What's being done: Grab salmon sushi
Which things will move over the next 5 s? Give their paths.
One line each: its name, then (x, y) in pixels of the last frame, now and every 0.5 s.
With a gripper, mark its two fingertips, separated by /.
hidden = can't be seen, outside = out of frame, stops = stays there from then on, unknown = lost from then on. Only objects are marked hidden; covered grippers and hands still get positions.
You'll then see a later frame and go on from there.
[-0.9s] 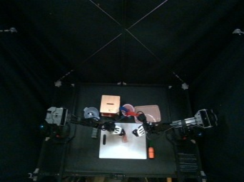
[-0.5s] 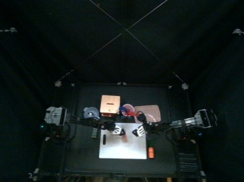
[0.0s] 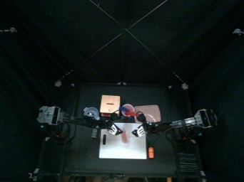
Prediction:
robot's left gripper: (119, 128)/(123, 132) (119, 126)/(123, 131) (119, 126)/(123, 131) (119, 126)/(123, 131) (120, 124)/(123, 130) (118, 123)/(121, 128) (117, 123)/(119, 130) (116, 123)/(118, 130) stops
robot's right gripper: (132, 132)/(137, 128) (132, 133)/(137, 129) (132, 133)/(137, 129) (132, 133)/(137, 129) (131, 136)/(137, 131) (126, 138)/(132, 134) (123, 138)/(129, 135) (121, 138)/(127, 134) (120, 136)/(127, 132) (120, 137)/(127, 133) (120, 139)/(127, 135)

